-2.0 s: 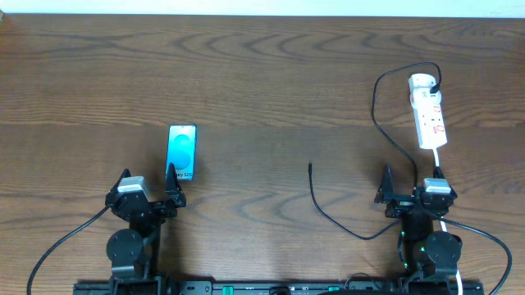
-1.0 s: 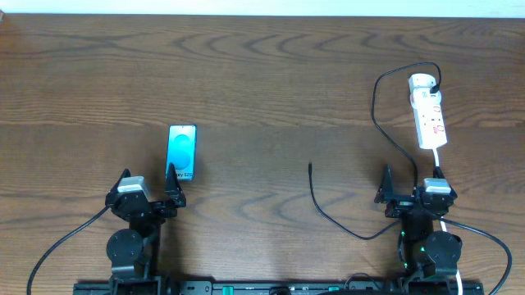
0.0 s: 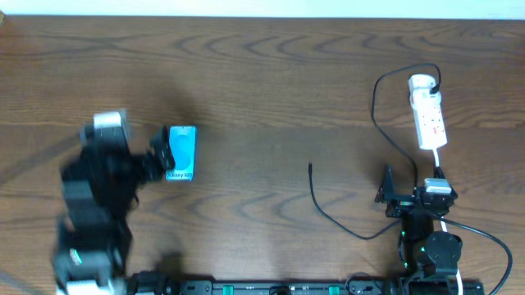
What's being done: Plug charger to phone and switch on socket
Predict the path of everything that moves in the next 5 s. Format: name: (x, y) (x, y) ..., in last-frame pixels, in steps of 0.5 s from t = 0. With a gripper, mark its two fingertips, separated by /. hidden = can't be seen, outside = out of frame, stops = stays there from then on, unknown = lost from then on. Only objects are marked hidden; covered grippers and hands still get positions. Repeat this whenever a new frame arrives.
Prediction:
robot's left gripper: (119, 132)/(166, 128) (139, 117)/(180, 109) (148, 135)/(187, 127) (159, 143)/(196, 136) (163, 152)/(199, 147) (165, 156)/(200, 151) (165, 154)/(200, 150) (165, 154)/(200, 150) (167, 153)/(198, 150) (165, 152)/(199, 151) (162, 152)/(196, 152)

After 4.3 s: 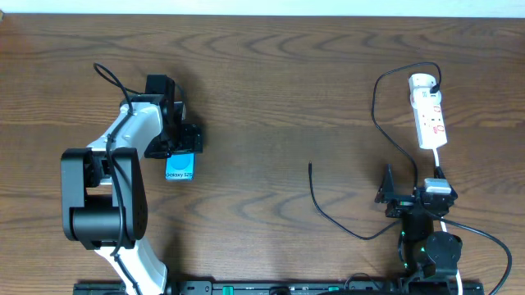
blue-screen smartphone: (181, 152) (181, 152) (181, 152) (179, 152) (177, 152) (177, 152) (177, 153) (177, 155) (178, 110) (191, 103) (203, 96)
robot's left gripper: (166, 153)/(199, 150) (163, 152)/(197, 152) (162, 152)/(196, 152) (166, 151)/(192, 151) (167, 151)/(192, 151) (167, 151)/(192, 151) (167, 151)/(192, 151) (166, 151)/(191, 151) (164, 110)/(190, 102) (212, 118)/(212, 85) (218, 106)/(210, 70)

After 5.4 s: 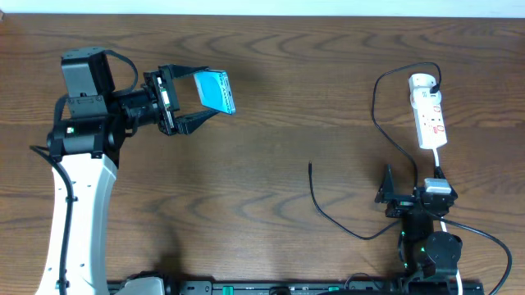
blue-screen smartphone: (213, 91) (185, 116) (158, 150) (157, 150) (157, 150) (157, 154) (175, 151) (196, 143) (211, 140) stops
robot's left gripper: (218, 106)/(210, 70) (164, 140)/(172, 110) (140, 159)/(152, 130) (138, 159)/(150, 130) (138, 159)/(150, 130) (139, 161)/(150, 132) (165, 166)/(167, 136) (190, 156)/(191, 128) (209, 154)/(210, 126) (213, 154)/(212, 126) (214, 154)/(213, 126)
robot's right gripper: (389, 165)/(435, 169) (389, 165)/(435, 169) (389, 165)/(435, 169) (394, 158)/(442, 161) (376, 133)/(422, 126) (310, 75)/(322, 81) (225, 123)/(237, 127) (211, 135)/(223, 137) (205, 140)/(217, 140) (207, 138)/(217, 139) (211, 139)/(215, 139)

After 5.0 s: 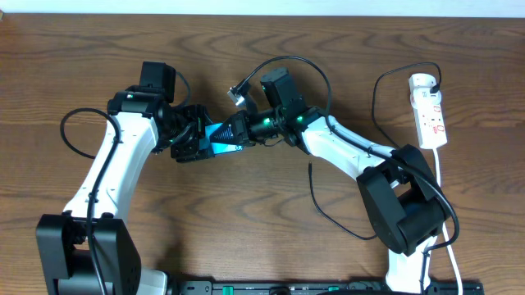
blue-screen smartphone: (214, 138) (214, 138) (214, 135) (215, 126) (219, 135) (249, 104) (253, 65) (242, 48) (232, 57) (225, 61) (221, 60)
robot's left gripper: (214, 154)/(213, 126) (213, 154)/(213, 126) (213, 154)/(213, 126) (205, 123)/(208, 92) (202, 98)/(206, 67) (199, 70)/(200, 53) (212, 79)/(218, 59) (214, 70)/(228, 50) (214, 67)/(219, 38) (215, 55)/(216, 28) (216, 47)/(217, 37)
robot's right gripper: (211, 139)/(215, 139) (214, 139)/(214, 139) (214, 139)/(214, 139) (219, 130)/(219, 130) (215, 142)/(215, 142) (254, 106)/(254, 106) (255, 46)/(255, 46) (245, 51)/(245, 51) (229, 60)/(229, 60) (222, 62)/(222, 62) (222, 60)/(222, 61)

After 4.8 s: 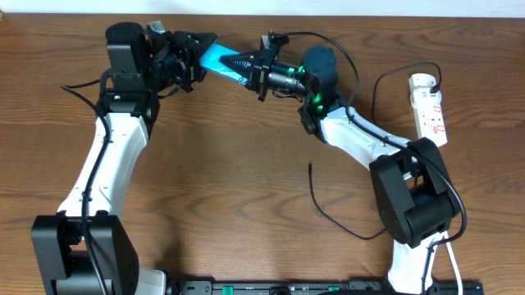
blue-screen smartphone: (222, 61) (220, 59) (220, 57) (220, 57) (216, 58) (189, 61) (162, 64) (164, 66) (166, 67) (168, 69) (168, 71)
robot's left gripper: (217, 49)/(217, 35) (216, 45)/(217, 40) (217, 43)/(217, 42) (217, 44)/(217, 42) (217, 44)/(217, 42) (191, 41)/(191, 39) (156, 51)/(156, 49) (161, 53)/(161, 52) (162, 53)/(162, 52) stops
robot's right gripper: (221, 61)/(221, 61) (221, 59)/(221, 59) (222, 58)/(222, 58) (222, 58)/(222, 58) (223, 42)/(220, 77) (230, 46)/(229, 81) (256, 65)/(261, 96) (262, 92)/(277, 119) (308, 104)/(335, 124) (344, 135)/(382, 151) (334, 159)/(375, 164)

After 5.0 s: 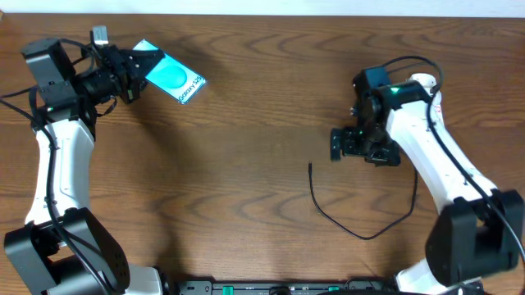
black charger cable: (398, 147) (398, 147) (398, 147) (398, 147) (398, 147) (398, 147) (398, 147) (395, 145) (365, 151) (345, 148) (339, 145)
robot's left gripper: (164, 57)/(164, 56) (164, 59)/(164, 58) (165, 62)/(165, 61) (166, 64)/(166, 63) (166, 64)/(166, 63) (166, 64)/(166, 63) (166, 64)/(166, 63) (166, 64)/(166, 63) (167, 64)/(167, 63) (169, 60)/(169, 59) (174, 63)/(174, 63)
robot's right gripper: (334, 159)/(375, 164) (313, 170)/(349, 170) (298, 173)/(330, 172) (301, 178)/(326, 178) (298, 179)/(318, 179) (306, 177)/(310, 177) (308, 177)/(308, 177) (306, 153)/(306, 153) (249, 139)/(249, 139) (222, 151)/(222, 151) (216, 144)/(216, 144)

